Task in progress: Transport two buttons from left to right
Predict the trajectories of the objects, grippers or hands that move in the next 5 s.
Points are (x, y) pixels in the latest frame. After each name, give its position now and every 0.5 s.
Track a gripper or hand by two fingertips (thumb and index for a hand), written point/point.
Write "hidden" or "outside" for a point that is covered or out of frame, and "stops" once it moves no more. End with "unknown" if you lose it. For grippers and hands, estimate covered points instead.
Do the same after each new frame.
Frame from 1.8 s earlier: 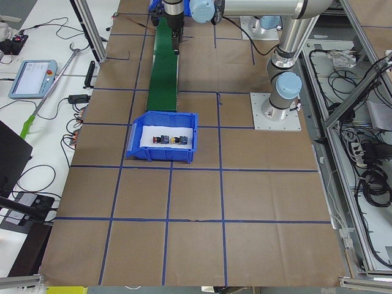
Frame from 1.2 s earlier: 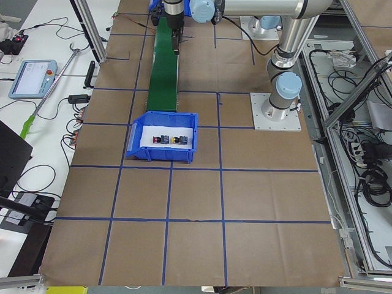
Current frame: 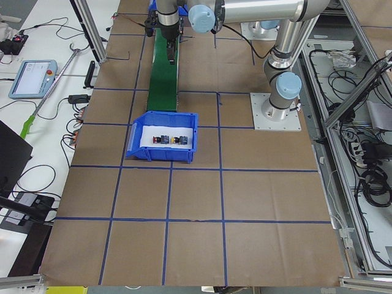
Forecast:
yellow push button: (179, 140) (179, 140) (179, 140) (179, 140) (179, 140) (179, 140) (179, 140) (179, 140) (179, 139) (174, 131) (170, 123)
robot's left gripper: (173, 64)/(175, 51) (168, 91)/(171, 76) (168, 116)/(171, 100) (168, 126)/(170, 109) (168, 136)/(170, 120) (171, 145)/(172, 129) (174, 147)/(176, 132) (175, 147)/(176, 134) (177, 142)/(177, 137) (174, 136)/(174, 130) (167, 128)/(168, 122)

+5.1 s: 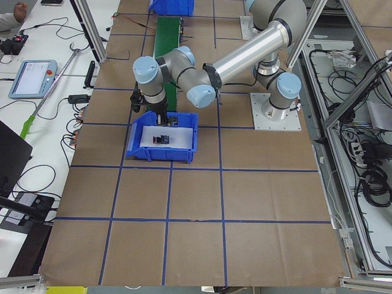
yellow push button: (168, 121) (166, 108) (163, 95) (161, 83) (161, 84) (162, 84) (162, 82) (163, 80) (163, 77) hidden hidden
human hand: (24, 7)/(26, 4) (19, 14)/(21, 13) (13, 21)/(16, 22) (9, 28)/(12, 30) outside outside outside outside outside outside outside
robot's left gripper: (165, 125)/(165, 119) (157, 95)/(157, 90) (157, 81)/(158, 76) (158, 87)/(158, 83) (159, 90)/(160, 85) (156, 90)/(157, 77) (158, 81)/(159, 68) (161, 75)/(163, 62) (160, 94)/(162, 80) (162, 119)/(166, 103) (162, 132)/(166, 116)

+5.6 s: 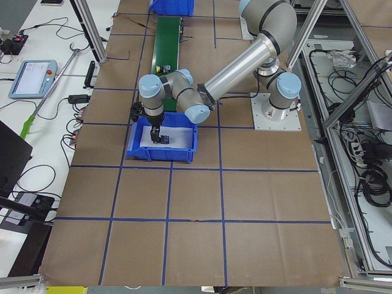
yellow push button: (164, 69) (164, 67) (164, 65) (164, 62) (164, 60) (164, 58) (164, 55) (165, 53) (165, 51) hidden hidden
red push button: (161, 140) (161, 140) (161, 140) (161, 138) (161, 135) (162, 132) (161, 120) (160, 104) (159, 89) (161, 87) (164, 89)
robot's left gripper: (157, 140)/(160, 125) (155, 143)/(158, 128) (155, 145)/(158, 130) (157, 143)/(159, 134) (159, 142)/(160, 136) (159, 137)/(159, 132) (159, 127)/(160, 121) (156, 112)/(157, 107) (155, 91)/(156, 86) (159, 86)/(160, 81) (161, 91)/(162, 87)
robot's right gripper: outside outside outside outside outside outside outside outside outside outside (174, 5)/outside

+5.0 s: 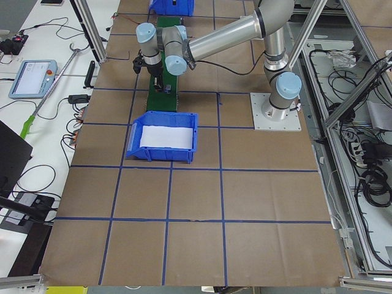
red push button: (164, 89) (163, 90) (163, 90) (162, 91) (163, 88) (163, 86) (163, 83) (163, 80) (163, 77) (163, 74) (163, 72)
robot's left gripper: (161, 91)/(162, 87) (160, 95)/(161, 90) (160, 95)/(160, 90) (155, 92)/(156, 79) (157, 77)/(158, 64) (169, 62)/(168, 49) (180, 58)/(179, 46) (184, 56)/(182, 44) stops
robot's right gripper: (175, 4)/outside (170, 9)/(170, 1) (172, 14)/(173, 6) (171, 15)/(173, 8) (171, 16)/(173, 8) (170, 18)/(172, 10) (166, 24)/(168, 16) (167, 28)/(168, 21) (167, 31)/(169, 24) (168, 32)/(169, 28) (165, 17)/(166, 13)

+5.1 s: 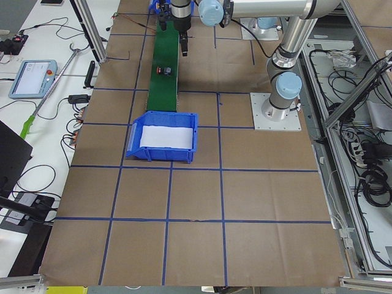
red push button: (164, 71) (164, 69) (164, 66) (164, 63) (164, 61) (165, 58) (165, 55) (165, 53) (165, 50) (165, 47) (166, 45)
robot's right gripper: (164, 10)/(165, 6) outside outside outside outside (186, 2)/outside (184, 1)/outside outside outside outside outside

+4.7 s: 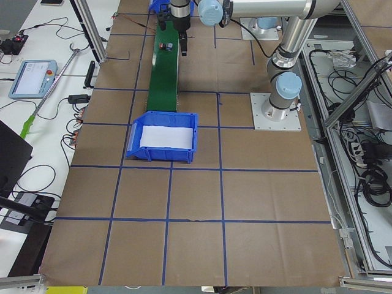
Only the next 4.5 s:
red push button: (165, 47) (166, 44) (166, 42) (166, 39) (166, 37) (166, 34) (167, 32) hidden hidden hidden
robot's right gripper: outside (172, 1)/outside (171, 8)/outside (170, 17)/(171, 8) (166, 25)/(168, 17) (167, 30)/(168, 22) (168, 33)/(169, 25) (169, 33)/(170, 28) (170, 26)/(170, 23) (162, 6)/(163, 2)

